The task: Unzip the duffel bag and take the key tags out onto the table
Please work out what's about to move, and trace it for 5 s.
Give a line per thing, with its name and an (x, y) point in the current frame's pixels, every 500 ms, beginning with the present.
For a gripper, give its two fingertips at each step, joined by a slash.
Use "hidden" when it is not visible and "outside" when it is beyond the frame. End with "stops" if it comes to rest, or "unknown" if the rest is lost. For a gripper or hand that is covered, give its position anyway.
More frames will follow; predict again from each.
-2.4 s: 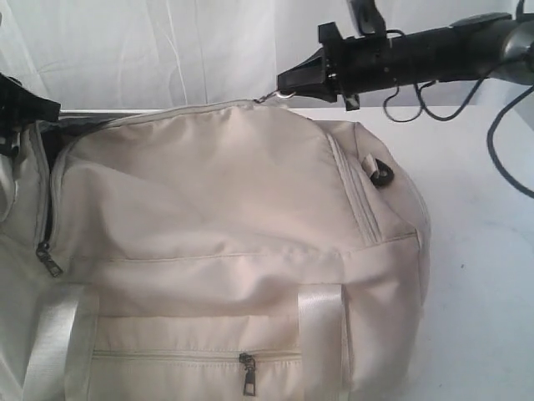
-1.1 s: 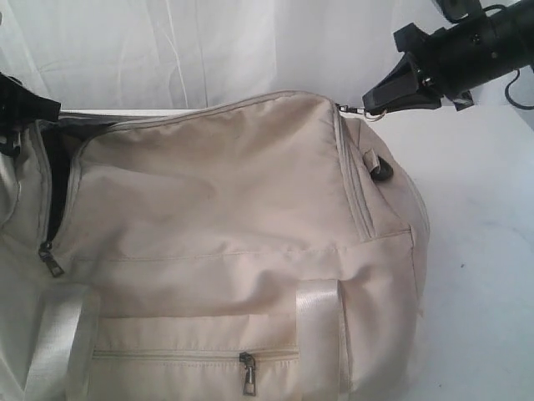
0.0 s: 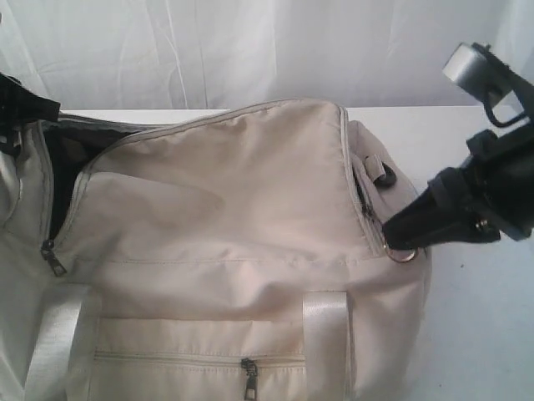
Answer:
beige duffel bag: (209, 257) (209, 257) (209, 257) (209, 253) (209, 250) (209, 249) (209, 251) (202, 268) stops
robot's left gripper: (32, 51)/(39, 51) (32, 51)/(39, 51) (32, 51)/(39, 51) (32, 51)/(39, 51) (32, 50)/(39, 50) (28, 43)/(35, 42) outside/(9, 14) outside outside stops
robot's right gripper: (387, 240)/(388, 240) (396, 300)/(408, 297) (391, 83)/(436, 96) (328, 93)/(356, 119) (272, 89)/(273, 90) (281, 125)/(282, 125) (246, 133)/(247, 132) (186, 353)/(188, 349) outside outside (273, 212)/(327, 149)

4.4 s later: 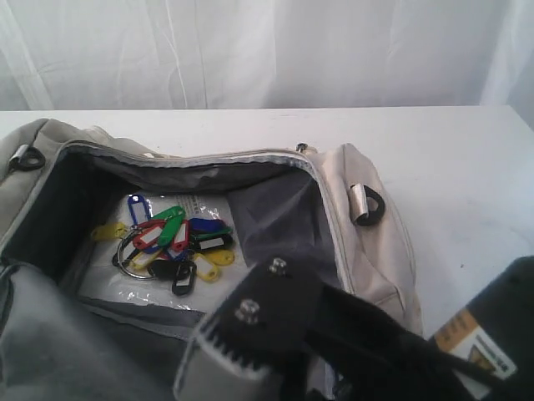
beige duffel bag: (200, 271) (199, 271) (199, 271) (199, 271) (190, 269) (168, 264) (163, 264) stops
ring of colourful key tags: (164, 243) (164, 243) (164, 243) (164, 243) (148, 240) (108, 232) (100, 231) (100, 231) (99, 231) (159, 169) (219, 107)
robot's right gripper: outside (190, 299)/(250, 205) (471, 153)/(502, 137) (487, 266)/(493, 266) (387, 318)/(392, 318) (335, 212)/(340, 212) (209, 149)/(233, 139) (73, 230)/(120, 196) (94, 233)/(138, 209) (100, 190)/(102, 189) outside

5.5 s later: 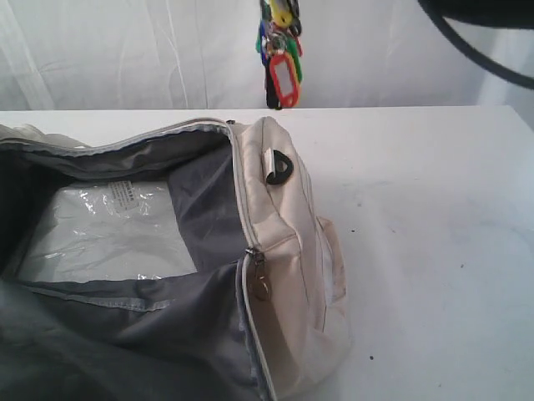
ring of colourful key tags: (279, 46) (406, 144) (420, 216) (388, 249) (396, 285) (407, 294) (416, 295) (425, 296) stops
robot's right gripper: outside (398, 47)/(400, 46) (424, 140)/(426, 139) (383, 185)/(385, 185) (408, 225)/(410, 224) (403, 235)/(449, 227) (453, 138)/(470, 136) outside outside stops

